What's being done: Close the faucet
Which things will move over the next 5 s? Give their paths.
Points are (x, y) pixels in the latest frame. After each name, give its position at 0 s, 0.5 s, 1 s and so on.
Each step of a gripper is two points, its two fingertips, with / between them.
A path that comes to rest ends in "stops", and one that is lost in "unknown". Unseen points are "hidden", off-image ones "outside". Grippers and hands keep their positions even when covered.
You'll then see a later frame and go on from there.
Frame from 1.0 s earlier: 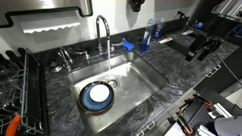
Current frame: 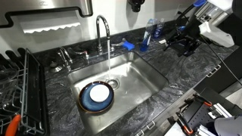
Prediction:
gripper: (178, 55)/(164, 50) (161, 49)/(150, 41) (150, 46)/(141, 36) (143, 46)/(135, 36) (135, 42)/(132, 38) (129, 40)/(129, 40) (129, 40)/(129, 40) (131, 39)/(131, 39) (125, 39)/(125, 39) (124, 38)/(124, 38) (122, 38)/(122, 37)

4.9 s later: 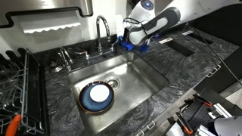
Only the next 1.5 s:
gripper: (122, 37)/(122, 37) (122, 37)/(122, 37) (125, 37)/(125, 36) (128, 35)/(128, 35)

